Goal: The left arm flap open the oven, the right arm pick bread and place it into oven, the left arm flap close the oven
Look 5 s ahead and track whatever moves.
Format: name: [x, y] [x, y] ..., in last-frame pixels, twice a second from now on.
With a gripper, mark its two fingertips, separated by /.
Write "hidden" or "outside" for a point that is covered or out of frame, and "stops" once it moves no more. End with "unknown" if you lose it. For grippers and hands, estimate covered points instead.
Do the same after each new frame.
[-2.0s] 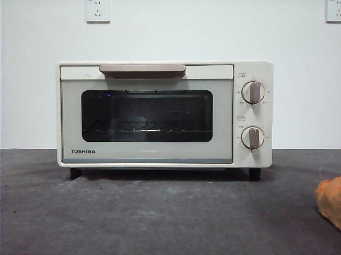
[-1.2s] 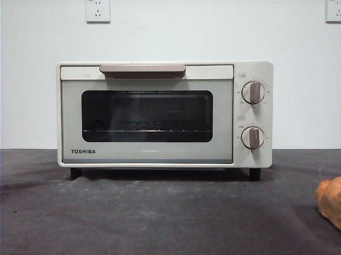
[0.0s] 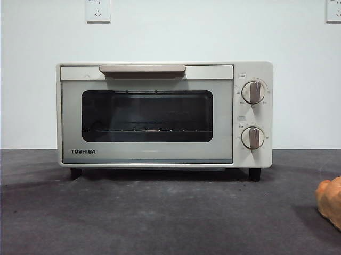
golden bread: [335, 203] [335, 203] [335, 203] [335, 203] [335, 203] [336, 203] [336, 189] [336, 129] [337, 39] hidden hidden
left gripper: outside outside outside outside outside outside outside outside [104, 30]/[109, 25] [127, 58]/[131, 55] [131, 66]/[135, 63]
right gripper: outside outside outside outside [333, 146]/[340, 146] [334, 198]/[340, 194] [340, 198]/[340, 191] [340, 178]/[340, 172] outside outside outside

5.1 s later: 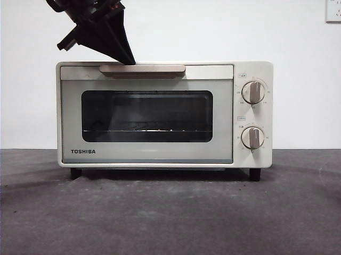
golden bread: hidden hidden hidden hidden [249, 15] [183, 90] [186, 106] [189, 114] [191, 121] stops
oven door with glass window: [147, 114] [144, 116] [141, 132] [140, 166] [140, 174] stops
left gripper: [131, 66]/[135, 64] [121, 76]/[126, 74] [111, 122]/[117, 120] [103, 167]/[109, 163] [56, 71]/[65, 66] outside outside outside outside outside [14, 110]/[20, 107]
right gripper: outside outside outside outside [249, 0]/[271, 16] [181, 75]/[199, 92] [183, 95]/[197, 108] [187, 103]/[200, 117] [161, 97]/[194, 127] [161, 28]/[206, 74] outside

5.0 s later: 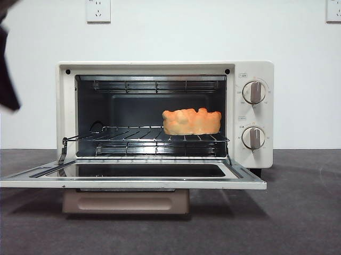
golden bread: [191, 122] [191, 122] [192, 122] [192, 115] [191, 115] stops
oven door with glass window: [140, 174] [140, 174] [140, 173] [141, 144] [146, 116] [147, 114] stops
left gripper: [14, 110]/[20, 107] outside [4, 208]/[7, 203] [29, 172]/[33, 167] [66, 92]/[68, 88] [67, 40]/[68, 37] [30, 22]/[32, 17] outside outside outside outside

